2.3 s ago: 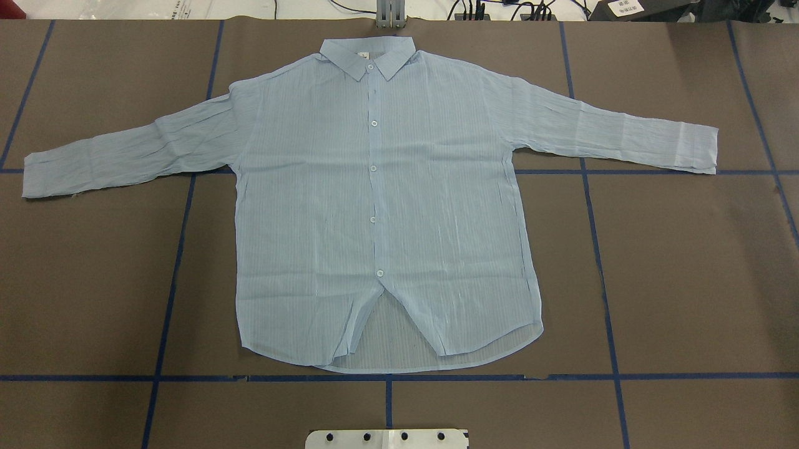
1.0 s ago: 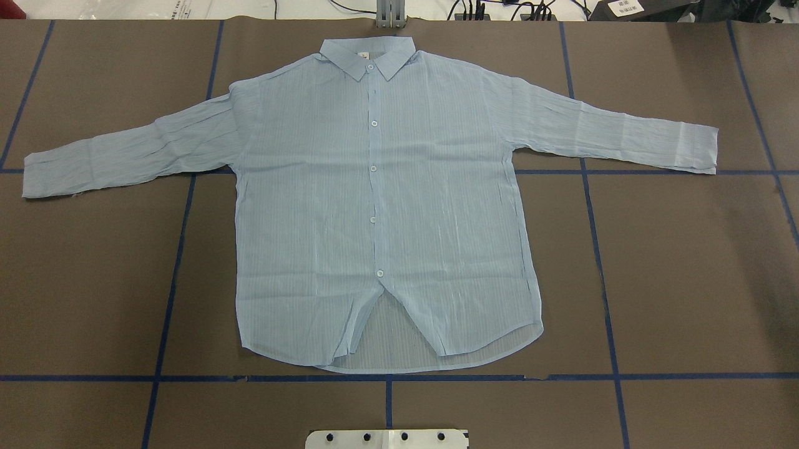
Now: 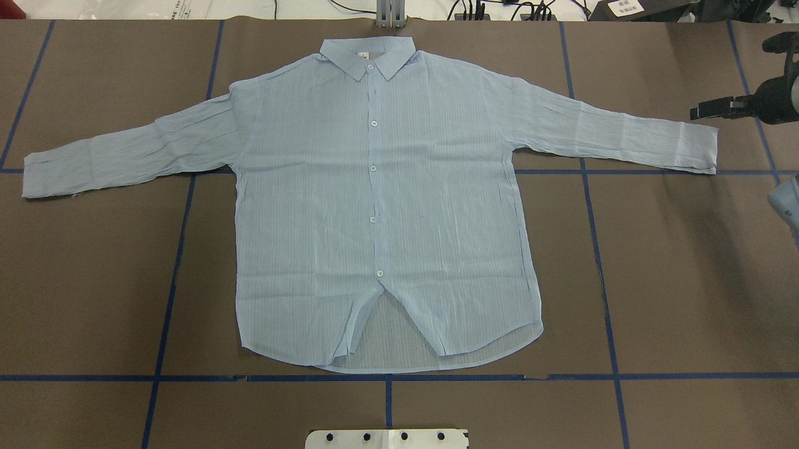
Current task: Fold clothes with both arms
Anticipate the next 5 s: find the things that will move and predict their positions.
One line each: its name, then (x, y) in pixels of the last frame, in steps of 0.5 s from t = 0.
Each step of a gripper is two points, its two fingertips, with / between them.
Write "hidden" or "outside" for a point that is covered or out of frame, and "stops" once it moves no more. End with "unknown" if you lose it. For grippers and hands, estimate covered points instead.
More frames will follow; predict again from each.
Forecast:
light blue button-up shirt: (378, 201) (378, 201) (378, 201) (378, 201) (378, 201) (377, 200) (371, 201) (363, 204) stops
robot's right gripper: (694, 115)/(732, 113) (703, 145)/(734, 149) (697, 161)/(727, 164) (695, 164)/(720, 166) (700, 159)/(701, 159) (672, 112)/(673, 112) (554, 59)/(555, 59) (422, 94)/(423, 94) (345, 139)/(346, 139) (318, 148)/(332, 148) (302, 138)/(350, 138)

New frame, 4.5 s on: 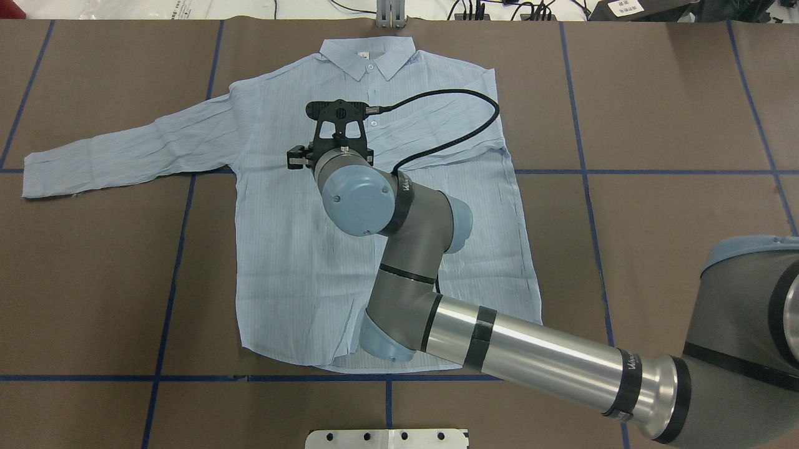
robot's left gripper: outside outside outside outside outside/(9, 163) outside/(32, 176) (18, 189)/(51, 191) (22, 193)/(51, 194) (32, 194)/(45, 195) (55, 189)/(55, 190) (114, 136)/(114, 137)
robot's right gripper: (314, 148)/(332, 148) (305, 135)/(354, 136) (405, 82)/(452, 87) (556, 43)/(604, 42) (632, 47)/(680, 46) (642, 50)/(689, 49) stops

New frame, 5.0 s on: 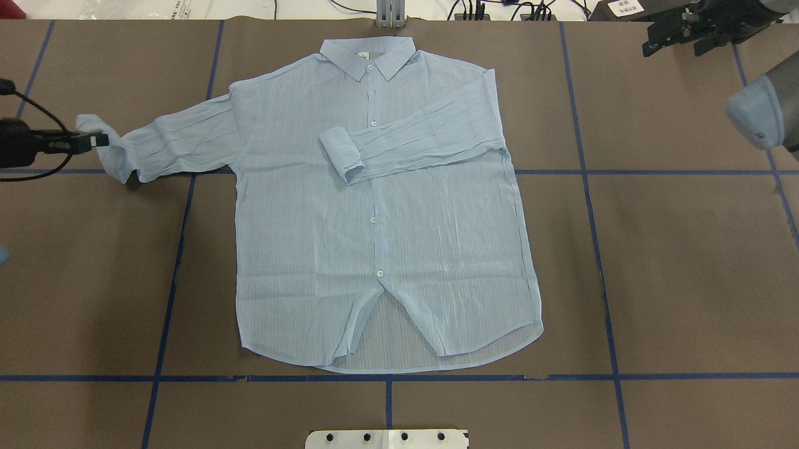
light blue button-up shirt: (365, 206) (372, 207) (376, 208) (379, 209) stops
robot's left gripper: (110, 140)/(110, 140) (224, 89)/(224, 89) (335, 101)/(335, 101) (390, 132)/(391, 132) (415, 169)/(421, 168) (401, 180)/(437, 182) (345, 198)/(390, 204) (268, 251)/(313, 256) (233, 326)/(279, 327) (237, 345)/(269, 345) (245, 341)/(251, 341)
robot's right gripper: (645, 52)/(693, 51) (644, 52)/(692, 52) (645, 53)/(693, 52) (646, 54)/(694, 53) (646, 54)/(694, 54) (638, 55)/(687, 56) (574, 109)/(623, 116) (541, 222)/(591, 231) (534, 259)/(584, 267) stops

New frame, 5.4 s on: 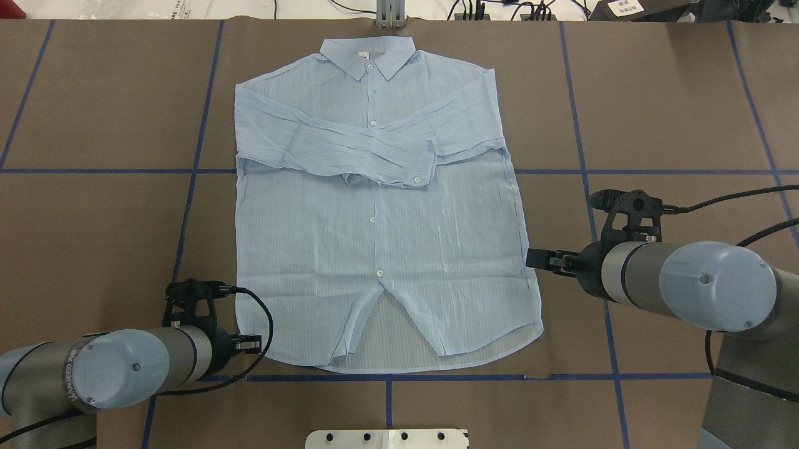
light blue button-up shirt: (382, 211) (382, 211) (382, 211) (382, 211) (382, 211) (383, 211) (384, 212) (385, 222) (390, 279) (391, 293) (390, 259)
robot's left gripper: (244, 340)/(251, 340) (252, 340)/(252, 340) (258, 338)/(258, 338) (259, 332)/(259, 332) (257, 330)/(258, 330) (257, 330)/(257, 330) (256, 329)/(257, 329) (254, 334)/(255, 334) (217, 396)/(217, 396) (219, 396)/(219, 396) (242, 279)/(242, 279)
robot's right gripper: (534, 259)/(584, 268) (535, 260)/(586, 268) (554, 274)/(598, 284) (542, 300)/(576, 309) (531, 310)/(556, 316) (529, 318)/(550, 322) (535, 324)/(544, 325) (552, 330)/(552, 330) (589, 407)/(590, 408) (569, 383)/(569, 383) (527, 273)/(527, 273)

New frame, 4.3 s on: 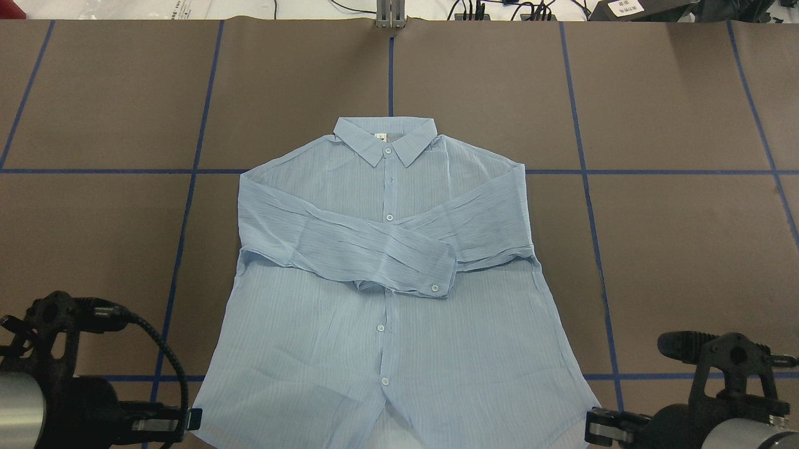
light blue button-up shirt: (392, 309) (391, 275) (389, 241) (388, 221) stops
robot's left gripper: (201, 415)/(201, 415) (237, 335)/(238, 335) (243, 221)/(243, 221) (245, 164)/(245, 163) (263, 158)/(264, 157) (259, 152)/(260, 152) (253, 146)/(253, 146) (241, 148)/(253, 149) (215, 176)/(260, 180) (222, 241)/(264, 243) (239, 271)/(276, 272)
robot's right gripper: (593, 415)/(593, 416) (538, 328)/(538, 329) (523, 215)/(523, 215) (513, 156)/(513, 156) (510, 158)/(510, 158) (517, 151)/(517, 152) (525, 147)/(525, 147) (519, 147)/(536, 152) (499, 145)/(543, 155) stops

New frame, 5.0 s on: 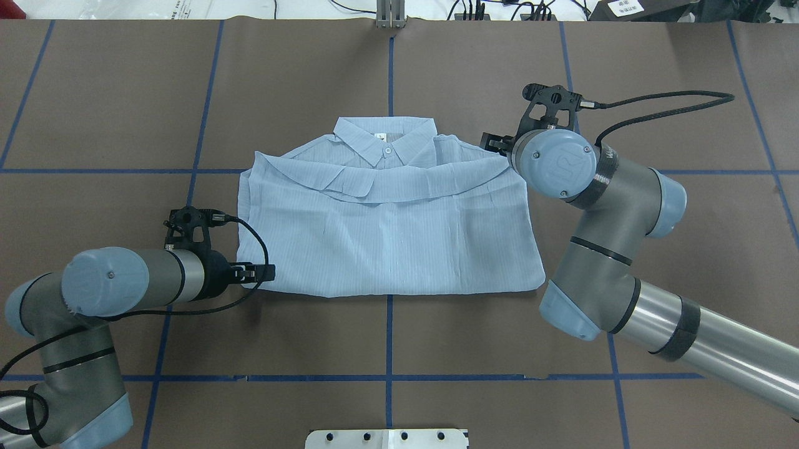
light blue button-up shirt: (390, 216) (369, 214) (348, 211) (329, 207) (319, 190) (309, 173) (300, 157) stops
robot's left gripper: (238, 270)/(276, 271) (262, 284)/(268, 285) (227, 259)/(227, 259) (173, 161)/(174, 161) (211, 68)/(212, 68) (246, 35)/(247, 36) (187, 28)/(223, 40) (160, 37)/(202, 52) (153, 44)/(195, 60) (142, 52)/(185, 68) (140, 54)/(183, 69)
robot's right gripper: (497, 144)/(543, 155) (497, 144)/(542, 155) (496, 148)/(541, 159) (490, 153)/(535, 163) (481, 153)/(527, 164) (467, 157)/(513, 169) (434, 153)/(480, 167) (369, 156)/(413, 173) (318, 170)/(365, 175) (302, 194)/(345, 185) (307, 222)/(342, 203)

